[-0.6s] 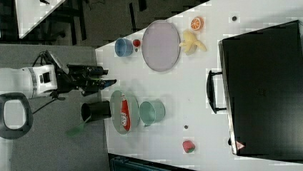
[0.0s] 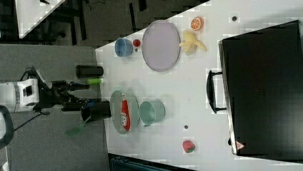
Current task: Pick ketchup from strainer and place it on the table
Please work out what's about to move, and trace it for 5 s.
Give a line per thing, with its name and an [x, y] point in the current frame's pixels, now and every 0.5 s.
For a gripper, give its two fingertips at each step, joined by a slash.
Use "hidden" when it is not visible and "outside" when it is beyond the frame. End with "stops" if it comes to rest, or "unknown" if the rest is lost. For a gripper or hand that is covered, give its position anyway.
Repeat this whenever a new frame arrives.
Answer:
red ketchup bottle: [125, 113] [125, 113] [125, 113] [125, 113] [125, 112] [125, 111] [119, 109] [104, 104] [90, 99] [96, 81] [126, 71]
black robot gripper: [89, 87]/[100, 101] [97, 99]/[104, 106] [105, 110]/[108, 111] [112, 122]/[112, 116] [119, 122]/[118, 116] [125, 121]/[125, 116] [123, 119]/[123, 114] [109, 115]/[110, 111] [95, 111]/[97, 108] [101, 94]/[104, 93] [132, 86]/[132, 85]

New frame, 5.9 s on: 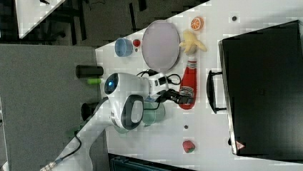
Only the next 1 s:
red ketchup bottle: [189, 85] [183, 86] [178, 86]
black robot gripper: [192, 101]/[189, 97] [176, 93]/[179, 91] [164, 87]/[170, 86]

